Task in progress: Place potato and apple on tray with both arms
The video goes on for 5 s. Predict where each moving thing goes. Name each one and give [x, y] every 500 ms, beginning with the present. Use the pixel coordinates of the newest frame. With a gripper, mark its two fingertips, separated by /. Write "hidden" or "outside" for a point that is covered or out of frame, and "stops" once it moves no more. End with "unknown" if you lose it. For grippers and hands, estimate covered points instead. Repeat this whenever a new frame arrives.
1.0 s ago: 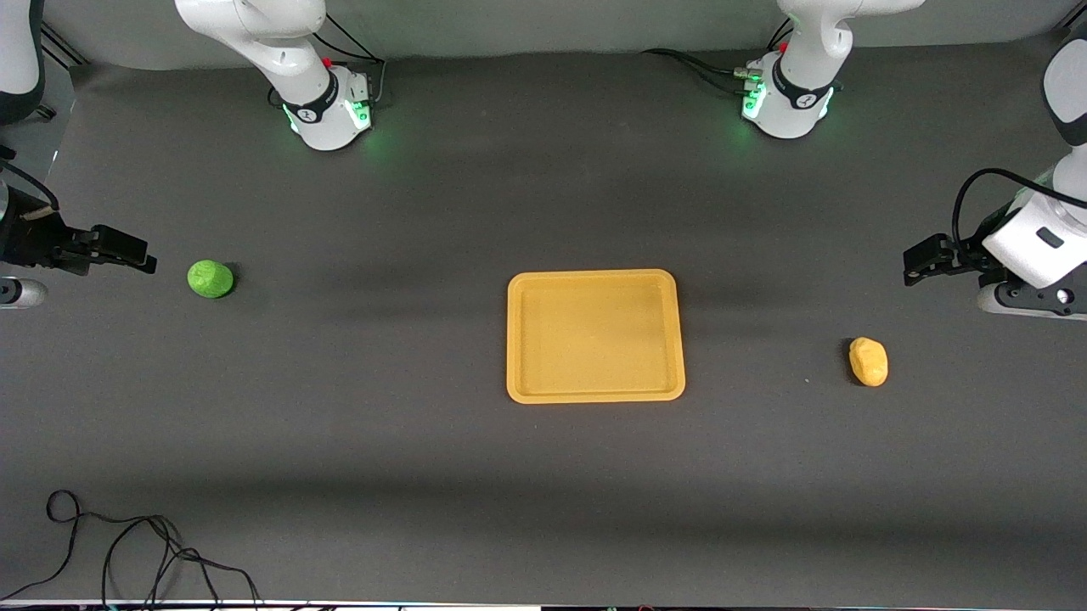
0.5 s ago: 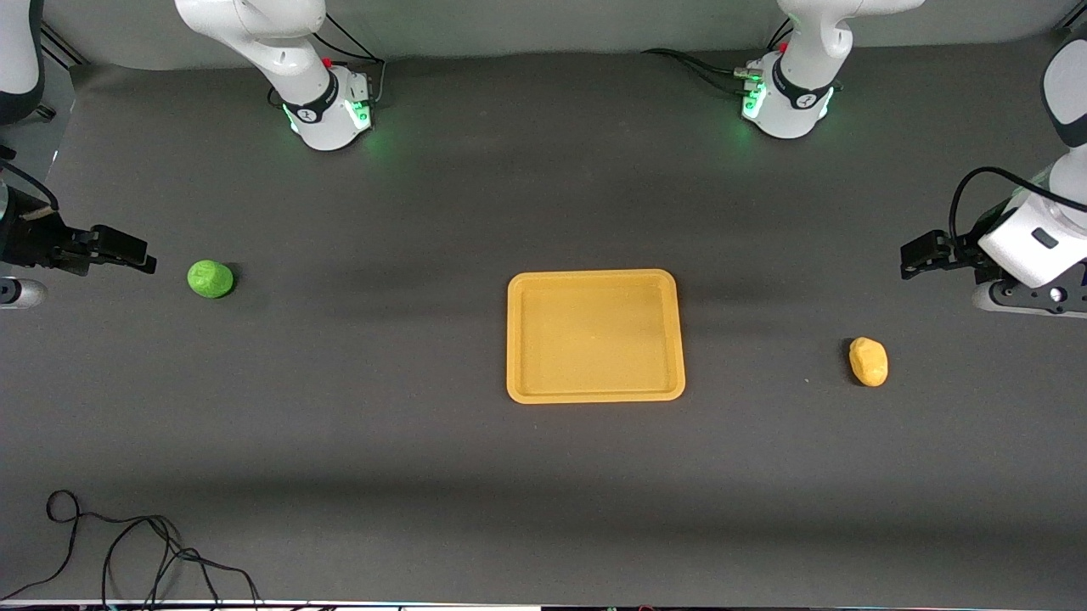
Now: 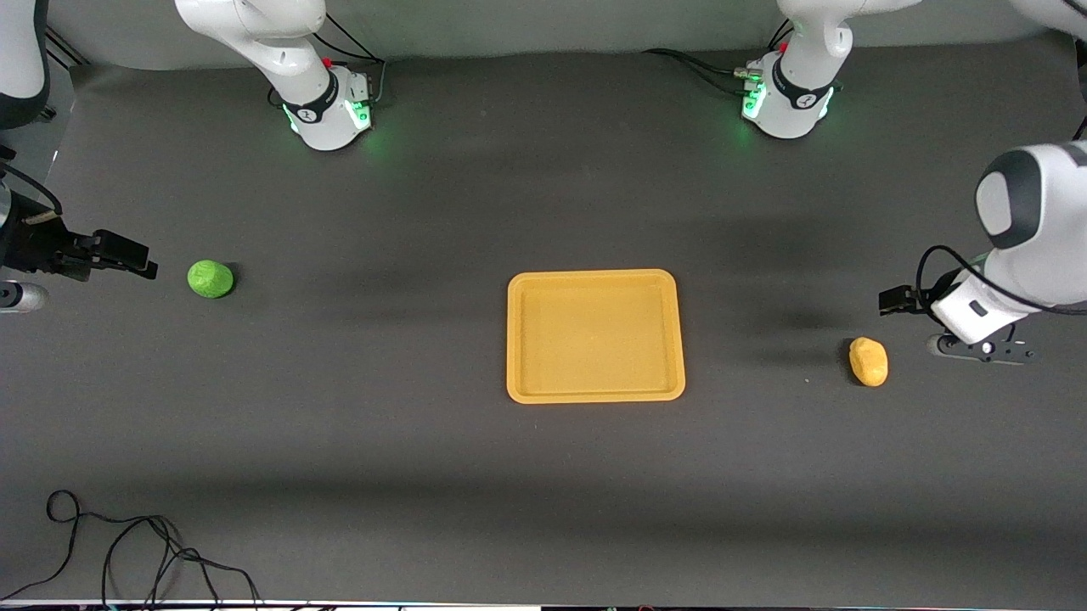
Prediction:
green apple: [211, 278] [211, 278] [211, 278] [211, 278] [211, 278] [210, 278] [208, 279] [192, 287] [174, 307] [228, 325] [320, 333]
yellow potato: [868, 362] [868, 362] [831, 360] [794, 358] [769, 356] hidden hidden hidden [649, 338] stops
robot's left gripper: [885, 310]/[939, 315] [857, 346]/[903, 351] [859, 362]/[889, 365] [853, 359]/[883, 358] [712, 354]/[742, 350] [642, 357]/[669, 354] [632, 346]/[661, 343] [637, 344]/[681, 339] [756, 338]/[811, 335] [887, 293]/[951, 298] [920, 270]/[989, 276]
robot's right gripper: [92, 275]/[154, 273] [54, 257]/[112, 255] [40, 201]/[94, 201] [73, 208]/[122, 206] [130, 245]/[174, 245] [166, 271]/[206, 270] [180, 277]/[220, 276] [187, 287]/[215, 285] [110, 303]/[145, 297] [121, 318]/[165, 312] [293, 340]/[335, 338]

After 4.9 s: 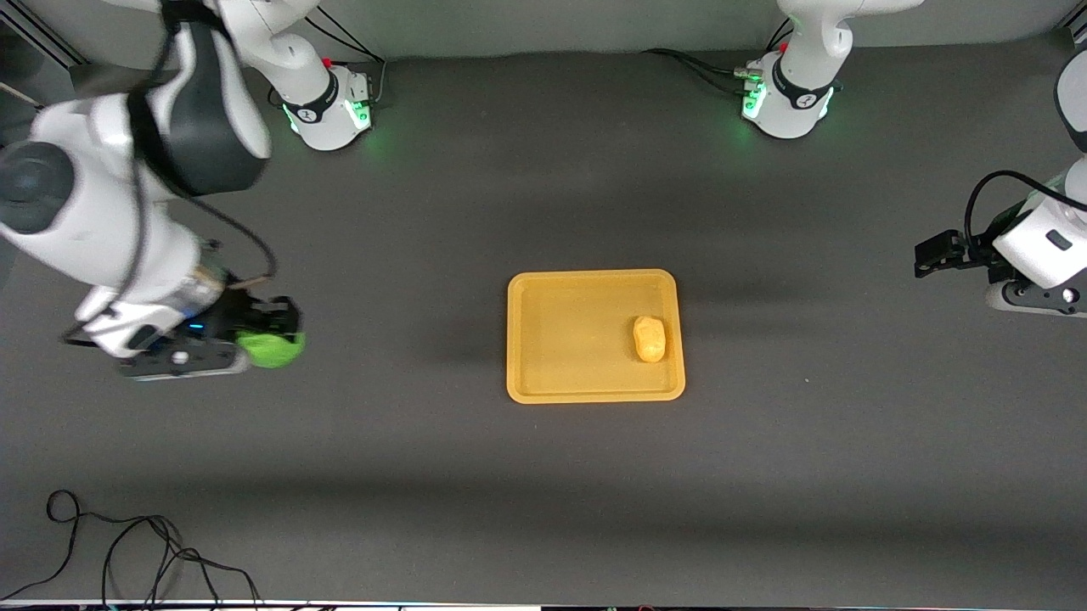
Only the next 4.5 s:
green apple: [270, 339] [496, 308] [584, 307] [589, 337] stops
robot's right gripper: [245, 340]/[288, 336] [473, 314]/[512, 317] [560, 313]/[595, 316] [564, 342]/[595, 345] [567, 340]/[606, 343] [555, 323]/[607, 329] [408, 298]/[470, 308] [213, 295]/[275, 298] [108, 288]/[168, 289] [81, 277]/[142, 278]

